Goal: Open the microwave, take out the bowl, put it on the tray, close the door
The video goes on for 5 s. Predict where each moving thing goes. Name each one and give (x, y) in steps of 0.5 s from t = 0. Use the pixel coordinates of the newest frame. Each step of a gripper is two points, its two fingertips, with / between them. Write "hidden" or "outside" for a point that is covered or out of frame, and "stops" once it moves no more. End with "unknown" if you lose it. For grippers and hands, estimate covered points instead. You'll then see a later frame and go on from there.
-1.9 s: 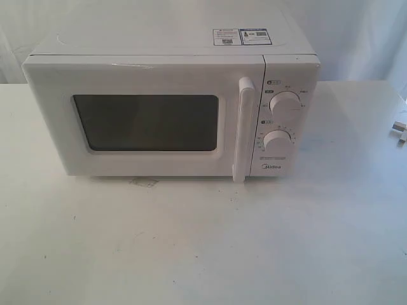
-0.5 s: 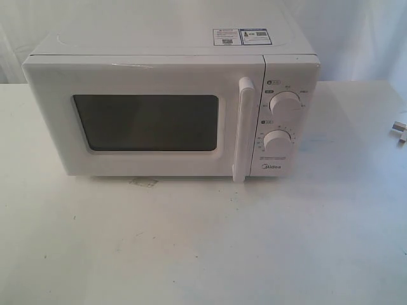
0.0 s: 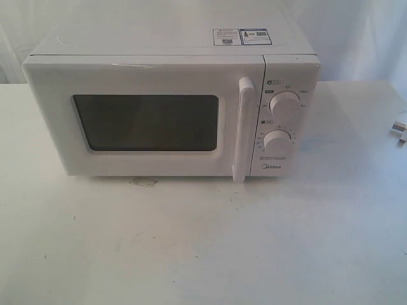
robot's right gripper: outside outside outside outside outside (385, 94)/(385, 94) (294, 129)/(294, 129) (248, 203)/(248, 203) (250, 180)/(250, 180) (267, 127)/(267, 127) (260, 127)/(260, 127)

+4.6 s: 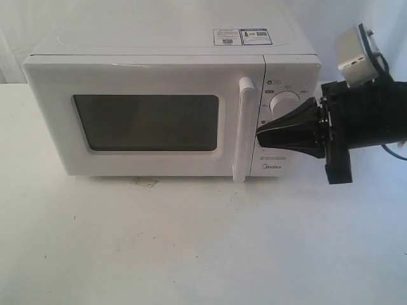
white microwave door: (146, 117) (146, 117) (146, 117) (146, 117) (146, 117) (146, 117) (145, 120) (144, 134) (144, 132) (138, 133) (101, 152)
robot's right gripper: (258, 136)/(258, 136) (257, 130)/(262, 123) (237, 124)/(255, 101) (220, 123)/(241, 102) (234, 114)/(242, 107) (234, 113)/(242, 107) (234, 113)/(242, 107) (212, 150)/(215, 144) (213, 152)/(217, 144) (213, 164)/(229, 149) (264, 197)/(280, 187)

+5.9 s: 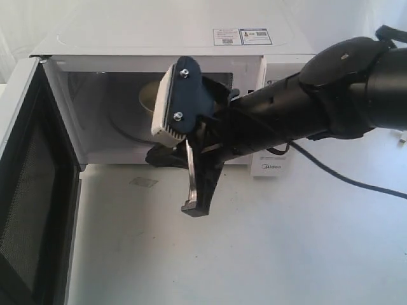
robot's right gripper: (152, 159)/(152, 159) (172, 142)/(172, 142) (159, 153)/(159, 153) (178, 131)/(178, 131) (170, 139)/(170, 139) (131, 155)/(131, 154) (154, 137)/(154, 137) (153, 139)/(153, 138) (151, 147)/(152, 116) (154, 142)/(156, 113) (167, 135)/(171, 106)

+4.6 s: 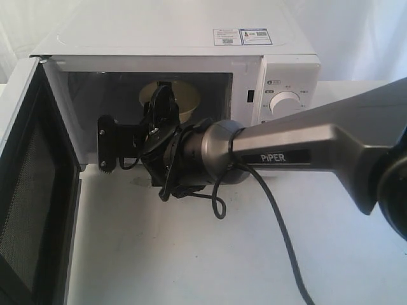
beige bowl: (170, 102) (170, 102) (170, 102) (170, 102) (176, 100) (150, 118) (189, 165) (277, 191) (327, 209) (319, 215) (316, 217)
robot's right gripper: (154, 141)/(156, 112) (165, 132)/(169, 104) (162, 135)/(167, 108) (161, 131)/(165, 110) (164, 126)/(165, 124) (125, 151)/(126, 149) (158, 196)/(160, 193) (268, 231)/(270, 228) (297, 235)/(299, 233) (290, 238)/(292, 236) (284, 243)/(297, 232)

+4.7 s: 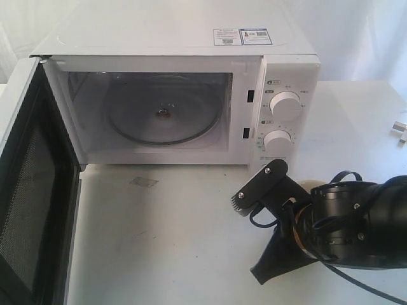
white microwave door: (36, 186) (36, 186) (36, 186) (36, 186) (36, 186) (36, 186) (36, 186) (36, 186) (36, 186) (108, 152) (145, 126)
robot's left gripper: outside outside outside outside outside outside outside outside outside outside (20, 69)/(20, 68)
robot's right gripper: (289, 238)/(292, 236) (274, 226)/(287, 216) (293, 186)/(312, 181) (371, 157)/(371, 157) (387, 172)/(387, 172) (390, 176)/(390, 176) (388, 181)/(388, 181) (405, 174)/(406, 174) (406, 175)/(406, 175) (406, 174)/(406, 174) (313, 147)/(313, 147)

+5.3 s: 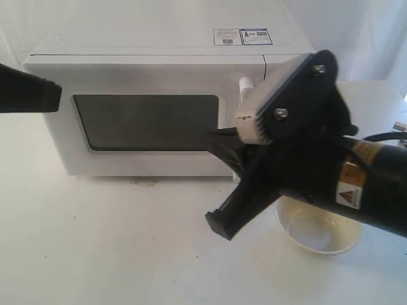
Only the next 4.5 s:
robot's left gripper: (6, 108)/(7, 108) outside stops
robot's right gripper: (205, 139)/(205, 139) (167, 108)/(167, 108) (199, 80)/(199, 80) (199, 86)/(199, 86) (221, 88)/(221, 88) (239, 50)/(239, 50) (262, 43)/(262, 43) (352, 96)/(352, 96) outside outside

